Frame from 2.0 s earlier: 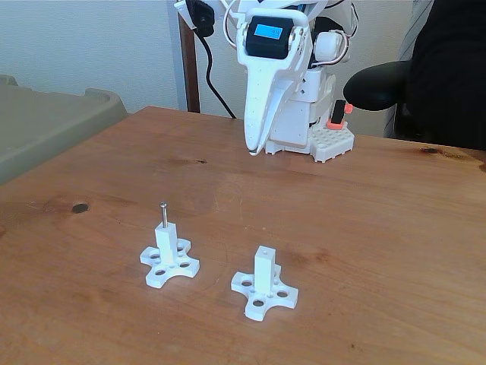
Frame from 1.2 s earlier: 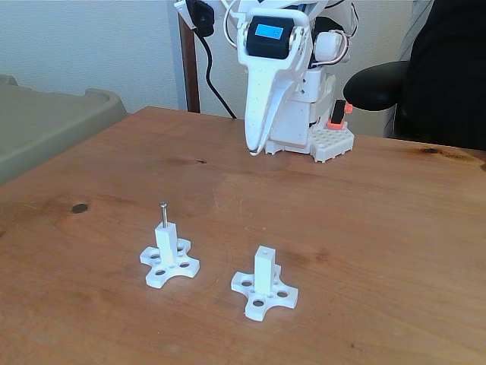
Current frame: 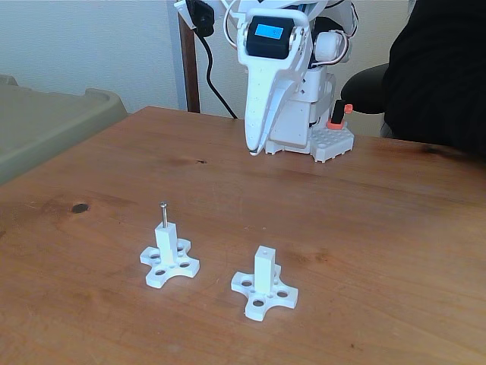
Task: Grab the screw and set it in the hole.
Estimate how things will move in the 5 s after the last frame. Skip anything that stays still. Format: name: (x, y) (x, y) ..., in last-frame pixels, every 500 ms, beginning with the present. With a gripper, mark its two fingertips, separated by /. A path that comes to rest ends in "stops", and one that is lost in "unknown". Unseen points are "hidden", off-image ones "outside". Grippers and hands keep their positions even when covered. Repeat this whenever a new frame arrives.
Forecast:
gripper: (251, 154)/(251, 154) (250, 149)/(250, 149) (243, 121)/(243, 121) (230, 122)/(229, 122) (205, 132)/(195, 132) (188, 150)/(172, 153) (186, 176)/(170, 183) (165, 188)/(148, 195) (174, 188)/(157, 196) (176, 194)/(160, 202) (173, 199)/(157, 208)

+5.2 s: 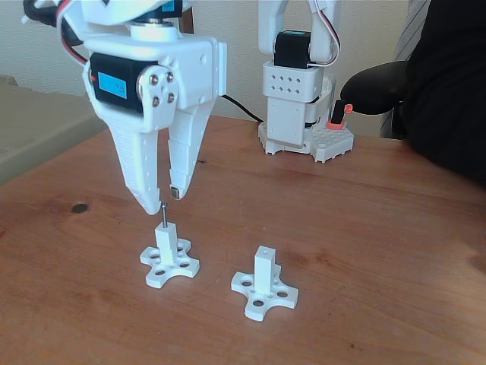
gripper: (175, 203)/(159, 212) (173, 210)/(158, 218) (174, 214)/(159, 223) (172, 214)/(160, 221) (170, 217)/(160, 223) (170, 218)/(162, 223) (171, 218)/(165, 222) (164, 222)/(162, 223) stops

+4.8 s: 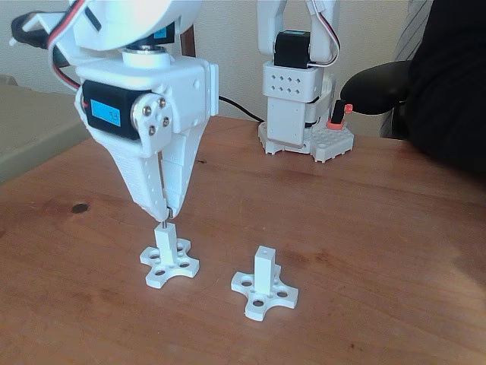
silver screw: (164, 217) (164, 217) (144, 207) (177, 196) (239, 199) (261, 210) (269, 219) (268, 225) (267, 230) (267, 232) (267, 235)
gripper: (162, 224)/(160, 224) (162, 224)/(160, 224) (142, 212)/(140, 213) (175, 196)/(173, 196) (243, 199)/(243, 200) (269, 212)/(268, 213) (275, 220)/(274, 221) (275, 220)/(274, 221) (274, 232)/(273, 233) (274, 235)/(274, 236) (274, 239)/(274, 240)

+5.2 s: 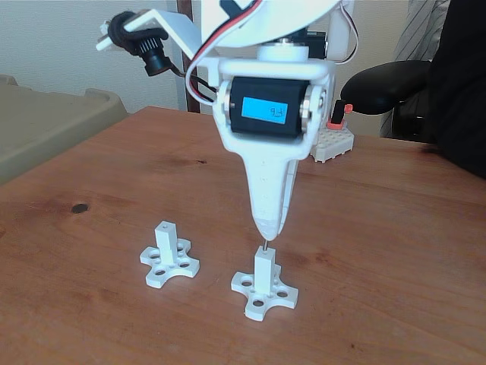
gripper: (274, 239)/(274, 241) (274, 243)/(274, 244) (274, 243)/(274, 245) (275, 246)/(274, 247) (276, 246)/(275, 247) (273, 246)/(273, 247) (274, 243)/(274, 244) (274, 243)/(273, 244) (274, 242)/(274, 243) (265, 246)/(265, 247) (262, 247)/(259, 252)

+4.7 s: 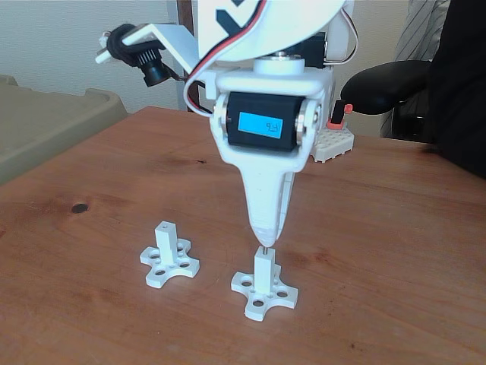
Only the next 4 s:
gripper: (265, 247)/(264, 249) (262, 247)/(258, 253) (264, 243)/(255, 260) (240, 228)/(222, 249) (217, 173)/(213, 174) (240, 130)/(240, 130) (244, 134)/(244, 134) (245, 150)/(245, 150) (244, 152)/(244, 152)

